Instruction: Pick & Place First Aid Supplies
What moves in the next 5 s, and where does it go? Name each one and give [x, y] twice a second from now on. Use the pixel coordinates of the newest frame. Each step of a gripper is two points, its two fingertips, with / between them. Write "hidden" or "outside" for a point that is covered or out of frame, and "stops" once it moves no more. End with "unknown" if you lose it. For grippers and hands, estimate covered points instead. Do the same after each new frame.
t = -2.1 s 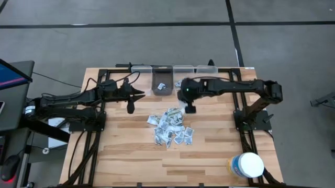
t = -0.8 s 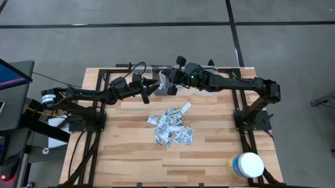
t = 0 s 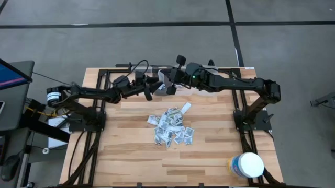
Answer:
white wrapped bandage: [161, 76] [160, 77] [155, 73] [146, 67] [143, 70] [144, 75] [145, 80] stops
robot's left gripper: [162, 79]/[164, 83] [164, 77]/[165, 80] [161, 76]/[161, 76] [147, 66]/[147, 66] [144, 73]/[145, 74] [144, 73]/[146, 74] [147, 74]/[149, 76] [149, 93]/[149, 96] [148, 111]/[148, 113] [150, 114]/[149, 116] [151, 115]/[151, 118]
robot's right gripper: [161, 71]/[161, 71] [160, 74]/[160, 74] [160, 76]/[161, 73] [165, 78]/[167, 73] [168, 80]/[170, 75] [170, 82]/[171, 78] [170, 88]/[171, 84] [173, 90]/[173, 86] stops

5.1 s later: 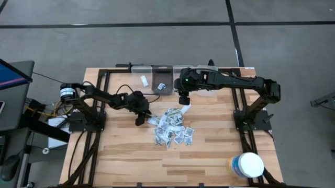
small white printed packet: [153, 119] [154, 116] [154, 113] [154, 110] [155, 109] [156, 108] [158, 106] [159, 104] [160, 103] [160, 102] [166, 91]
robot's left gripper: [151, 115]/[151, 118] [151, 116]/[151, 116] [152, 111]/[152, 111] [152, 107]/[152, 107] [152, 106]/[152, 106] [152, 106]/[152, 106] [155, 103]/[155, 103] [157, 100]/[157, 100] [157, 100]/[157, 100] [157, 98]/[158, 99] [156, 89]/[157, 93]
robot's right gripper: [175, 92]/[175, 87] [175, 91]/[175, 87] [175, 91]/[175, 87] [173, 93]/[174, 89] [170, 102]/[170, 98] [164, 111]/[164, 105] [163, 110]/[163, 104] [162, 110]/[162, 103] [160, 107]/[160, 103] [160, 104]/[160, 104] [167, 93]/[167, 93]

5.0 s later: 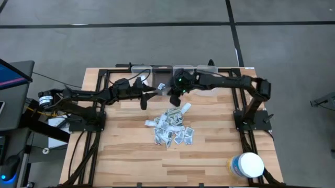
small white printed packet: [166, 91] hidden hidden hidden hidden hidden hidden [205, 78] stops
robot's left gripper: [156, 89]/[157, 93] [152, 87]/[153, 91] [152, 87]/[153, 90] [152, 86]/[153, 90] [151, 89]/[152, 92] [148, 93]/[149, 96] [148, 95]/[149, 98] [148, 95]/[149, 98] [148, 97]/[149, 100] [148, 96]/[149, 100] [145, 90]/[145, 94]
robot's right gripper: [167, 93]/[167, 93] [199, 72]/[199, 72] [202, 74]/[203, 73] [202, 76]/[205, 73] [197, 73]/[199, 69] [187, 92]/[187, 89] [182, 104]/[182, 100] [177, 113]/[177, 109] [175, 115]/[175, 112] [179, 104]/[180, 101] [186, 95]/[186, 92]

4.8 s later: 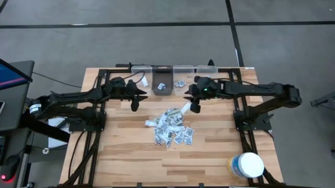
small white printed packet: [172, 110] [172, 110] [172, 110] [172, 110] [172, 110] [172, 110] [172, 107] [176, 95] [182, 82] hidden hidden
robot's right gripper: [184, 98]/[185, 94] [182, 98]/[183, 94] [176, 109]/[177, 105] [174, 110]/[174, 107] [175, 108]/[175, 105] [175, 110]/[176, 107] [175, 106]/[175, 106] [177, 97]/[177, 97] [198, 75]/[198, 74] [207, 75]/[207, 75] [207, 75]/[207, 75]

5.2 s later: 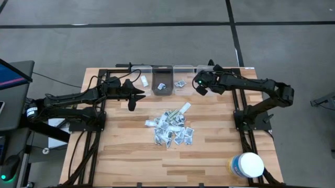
small blue and white sachet: [178, 119] [178, 119] [178, 119] [178, 119] [178, 119] [178, 119] [178, 118] [176, 110] [173, 102] [173, 102] hidden
robot's right gripper: [206, 77]/[207, 75] [200, 84]/[201, 81] [189, 111]/[188, 109] [186, 121]/[185, 119] [185, 120]/[184, 119] [186, 120]/[184, 119] [185, 118]/[185, 118] [180, 106]/[180, 106] [181, 84]/[181, 84] [175, 103]/[175, 102] [175, 106]/[174, 105]

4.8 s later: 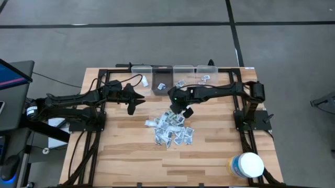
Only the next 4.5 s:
small blue and white sachet: hidden hidden hidden hidden hidden hidden hidden [170, 94] hidden [178, 85]
robot's right gripper: [175, 106]/[173, 104] [175, 106]/[174, 104] [176, 105]/[175, 104] [173, 103]/[173, 102] [175, 106]/[172, 102] [175, 104]/[173, 102] [176, 104]/[176, 104] [168, 101]/[168, 101] [182, 80]/[182, 80] [184, 80]/[184, 77]

